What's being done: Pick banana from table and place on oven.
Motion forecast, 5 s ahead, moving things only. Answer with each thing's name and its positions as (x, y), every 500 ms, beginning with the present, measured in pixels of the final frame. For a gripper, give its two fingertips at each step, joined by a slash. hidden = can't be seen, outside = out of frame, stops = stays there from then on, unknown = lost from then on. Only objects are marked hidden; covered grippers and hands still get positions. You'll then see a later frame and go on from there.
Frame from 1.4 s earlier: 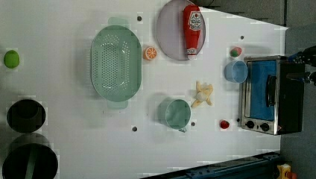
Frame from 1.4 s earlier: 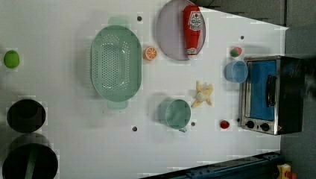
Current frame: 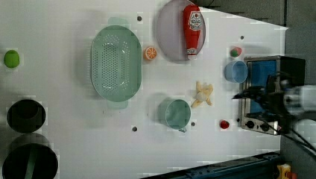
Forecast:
peeled toy banana: (202, 94) (202, 94) (202, 94) (203, 92) (217, 86) (265, 78) (300, 89) (309, 95) (312, 93) (301, 88) (293, 86)
black robot gripper: (232, 98)/(245, 116) (219, 86)/(230, 101) (202, 87)/(214, 101) (197, 91)/(205, 100) (209, 88)/(215, 94) (257, 80)/(264, 88) (291, 90)/(297, 97) (299, 97)/(305, 102) (306, 93)/(311, 98) (297, 88)/(303, 97) (296, 86)/(304, 100)

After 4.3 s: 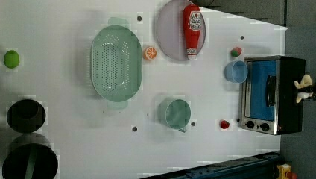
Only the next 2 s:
peeled toy banana: (305, 89) (294, 86) (292, 85) stops
black robot gripper: (297, 90)/(303, 96) (296, 86)/(304, 100) outside outside (279, 103)/(294, 122)

